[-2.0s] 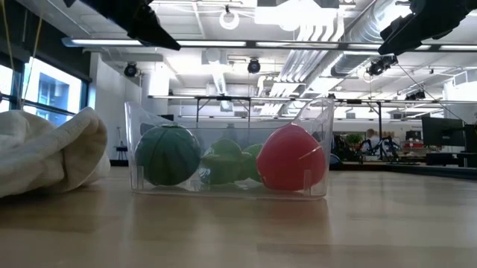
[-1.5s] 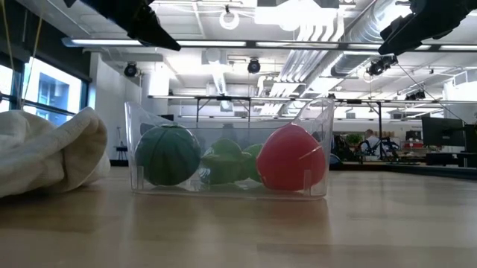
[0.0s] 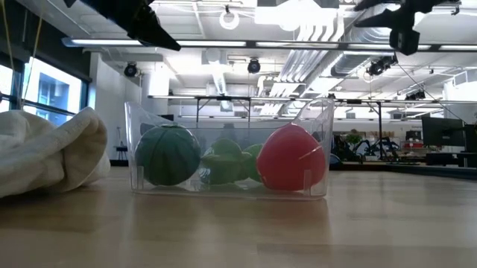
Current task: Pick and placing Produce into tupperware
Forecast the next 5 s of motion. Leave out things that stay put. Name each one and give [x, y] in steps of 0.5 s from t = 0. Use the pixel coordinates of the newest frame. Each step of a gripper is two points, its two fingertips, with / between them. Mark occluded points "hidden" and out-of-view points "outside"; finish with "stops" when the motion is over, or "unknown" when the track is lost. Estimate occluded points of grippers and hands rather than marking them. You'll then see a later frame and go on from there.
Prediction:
robot's right gripper: [355, 11]/[355, 24] outside/[324, 0] [274, 30]/[276, 41] [251, 87]/[263, 95] [270, 139]/[284, 140] [273, 144]/[286, 144] [273, 144]/[286, 144] [267, 148]/[289, 148] [267, 166]/[290, 166] [266, 165]/[288, 167] [265, 165]/[286, 167]

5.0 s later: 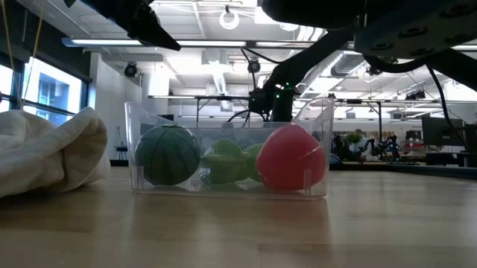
orange toy pumpkin: hidden hidden hidden hidden hidden hidden [275, 46] hidden hidden [226, 60] [227, 88]
robot's right gripper: [265, 165]/[286, 167] [270, 171]/[290, 172] [268, 172]/[286, 172] [268, 172]/[285, 172] [264, 164]/[281, 164] [258, 145]/[274, 146] [258, 77]/[271, 84] outside outside [233, 47]/[228, 67] [235, 113]/[229, 125]

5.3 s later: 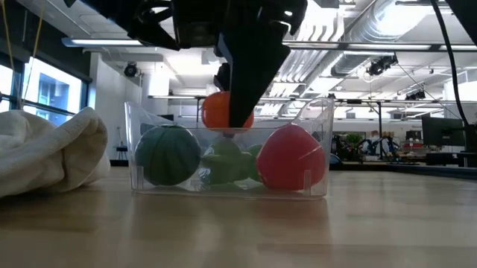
orange toy pumpkin: [227, 112] [234, 113] [231, 117] [228, 120] [225, 124] [222, 127] [226, 141] [226, 161] [228, 165] stops
green toy grapes: [225, 162] [225, 162] [225, 164] [222, 165] [219, 165] [216, 166] [215, 165] [219, 164] [222, 163] stops
robot's right gripper: [234, 129]/[228, 138] [246, 131]/[233, 139] [249, 136]/[227, 142] [249, 157]/[226, 155] [242, 159]/[223, 155] [240, 159]/[222, 155] [242, 159]/[221, 153] [256, 149]/[233, 146] [268, 145]/[239, 142] [268, 81]/[252, 87] outside

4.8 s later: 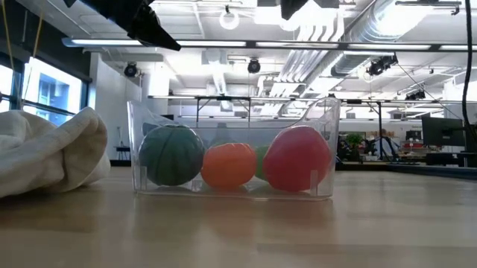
robot's left gripper: [181, 48]/[181, 48] [181, 48]/[181, 48] [181, 48]/[181, 48] [181, 48]/[181, 48] [182, 47]/[182, 47] outside outside outside outside outside outside
robot's right gripper: [292, 17]/[283, 26] outside outside outside outside outside outside outside outside outside outside

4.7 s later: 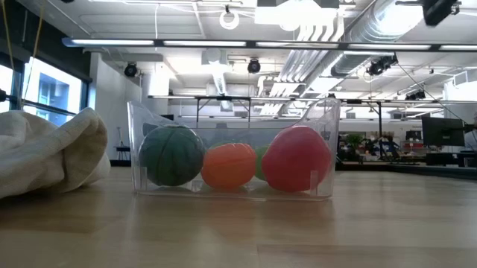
robot's left gripper: outside outside [110, 8]/[110, 8] [115, 57]/[115, 57] stops
robot's right gripper: outside outside outside [409, 45]/[408, 45] stops

